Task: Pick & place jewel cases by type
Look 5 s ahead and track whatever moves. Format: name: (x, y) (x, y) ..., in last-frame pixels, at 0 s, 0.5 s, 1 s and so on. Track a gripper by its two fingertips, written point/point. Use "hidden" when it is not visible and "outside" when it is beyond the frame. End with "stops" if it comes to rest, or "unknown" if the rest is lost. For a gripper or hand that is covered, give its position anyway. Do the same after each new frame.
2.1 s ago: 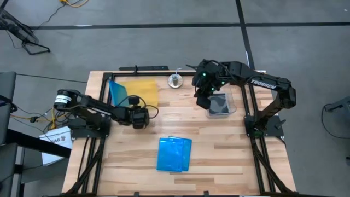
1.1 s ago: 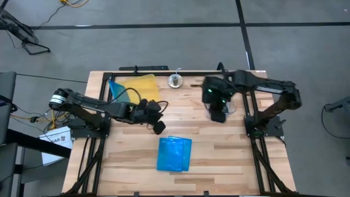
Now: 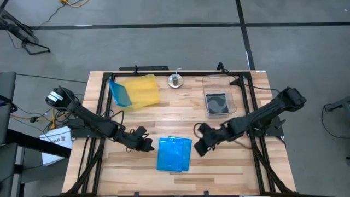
blue jewel case: (170, 154) (170, 154) (170, 154) (170, 154) (165, 153) (163, 150) (161, 147) (157, 140) (155, 122) (151, 110) (151, 99)
robot's left gripper: (154, 150)/(154, 150) (151, 150)/(153, 150) (153, 152)/(157, 152) (157, 154)/(161, 154) (157, 153)/(161, 153) (160, 149)/(163, 150) (161, 148)/(162, 148) (159, 140)/(159, 141) (158, 121)/(158, 123) (156, 108)/(156, 110) (156, 97)/(156, 100)
robot's right gripper: (197, 145)/(197, 145) (187, 152)/(187, 152) (187, 153)/(187, 153) (187, 153)/(187, 153) (176, 147)/(176, 147) (171, 145)/(171, 145) (175, 137)/(175, 137) (196, 127)/(196, 127) (211, 120)/(211, 120) (218, 120)/(218, 120) (218, 116)/(218, 116)

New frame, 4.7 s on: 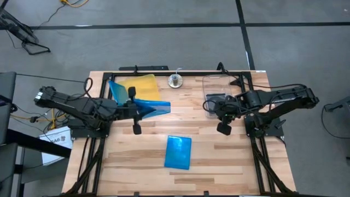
blue jewel case: (151, 108) (151, 93) (152, 82) (149, 82) (140, 87) (125, 86) (122, 90) (120, 93) (121, 94) (121, 97) (122, 97)
robot's left gripper: (156, 106)/(156, 109) (155, 91)/(156, 93) (155, 81)/(156, 81) (150, 82)/(151, 82) (140, 89)/(141, 88) (124, 86)/(126, 85) (125, 89)/(127, 88) (118, 92)/(121, 92) (120, 92)/(122, 92) (122, 96)/(125, 95) (119, 97)/(125, 97)
robot's right gripper: (218, 119)/(218, 119) (218, 113)/(218, 113) (218, 106)/(218, 106) (217, 104)/(217, 104) (216, 104)/(216, 104) (215, 104)/(215, 104) (213, 104)/(213, 104) (213, 103)/(213, 103) (209, 102)/(209, 102) stops

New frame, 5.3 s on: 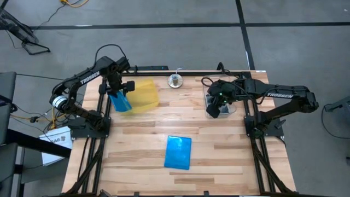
blue jewel case: (121, 97) (121, 97) (122, 97) (121, 97) (119, 97) (118, 97) (118, 97) (125, 96) (139, 95) (143, 96) (143, 96)
robot's left gripper: (118, 98)/(125, 97) (120, 99)/(126, 99) (120, 102)/(127, 101) (116, 100)/(124, 100) (117, 100)/(124, 100) (115, 99)/(122, 100) (114, 99)/(123, 101) (111, 95)/(121, 99) (112, 95)/(122, 99) (128, 94)/(138, 94) (128, 94)/(138, 94)
robot's right gripper: (208, 102)/(208, 102) (208, 102)/(208, 102) (206, 101)/(206, 101) (206, 101)/(206, 101) (204, 100)/(204, 100) (205, 98)/(205, 98) (205, 97)/(205, 97) (206, 95)/(206, 95) (206, 94)/(206, 94) (206, 94)/(206, 94) (202, 99)/(202, 99)

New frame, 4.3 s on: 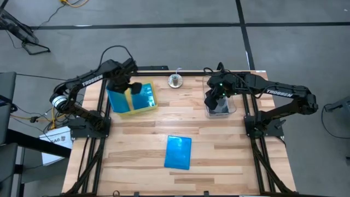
blue jewel case: (118, 100) (118, 100) (118, 100) (118, 100) (118, 100) (118, 99) (117, 96) (123, 89) (133, 87) (139, 90) (142, 91)
robot's left gripper: (124, 94)/(134, 95) (128, 93)/(138, 94) (126, 92)/(136, 92) (105, 95)/(117, 95) (105, 107)/(117, 105) (113, 110)/(121, 108) (115, 102)/(118, 102) (123, 90)/(123, 89) (135, 94)/(136, 94) (144, 96)/(144, 96) (144, 97)/(145, 96)
robot's right gripper: (206, 94)/(206, 94) (205, 94)/(205, 94) (198, 105)/(198, 105) (197, 106)/(197, 106) (195, 107)/(195, 107) (195, 107)/(195, 107) (194, 106)/(194, 106) stops

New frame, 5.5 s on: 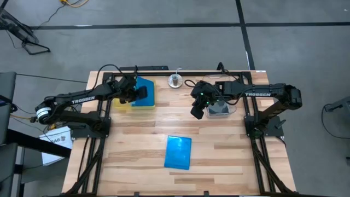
robot's left gripper: (141, 98)/(146, 96) (138, 99)/(145, 97) (134, 95)/(142, 95) (132, 92)/(140, 93) (148, 81)/(156, 83) (157, 110)/(163, 113) (151, 135)/(157, 141) (158, 145)/(163, 152) (160, 144)/(166, 149) stops
robot's right gripper: (192, 105)/(192, 105) (193, 105)/(193, 105) (195, 106)/(195, 106) (198, 108)/(198, 108) (205, 110)/(205, 110) (210, 116)/(210, 116) (205, 139)/(205, 139) (209, 160)/(209, 160) (217, 163)/(217, 163) (212, 125)/(212, 125) (218, 114)/(218, 114)

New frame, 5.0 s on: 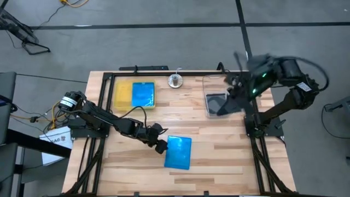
blue jewel case: (178, 153) (178, 153) (178, 153) (178, 153) (178, 153) (176, 153) (174, 152) (173, 152) (171, 151) stops
robot's left gripper: (162, 145)/(168, 149) (158, 152)/(165, 156) (154, 160)/(161, 164) (154, 160)/(161, 163) (157, 155)/(164, 158) (159, 147)/(167, 150) (160, 145)/(168, 148) (161, 146)/(168, 149) (160, 145)/(167, 149) (161, 146)/(168, 150) (164, 142)/(170, 147)
robot's right gripper: (218, 114)/(218, 114) (213, 136)/(213, 136) (213, 146)/(213, 146) (208, 146)/(208, 146) (202, 144)/(202, 144) (192, 157)/(192, 157) (186, 156)/(186, 156) (185, 155)/(185, 155) (183, 152)/(183, 152) (181, 150)/(181, 150) (181, 148)/(181, 148)

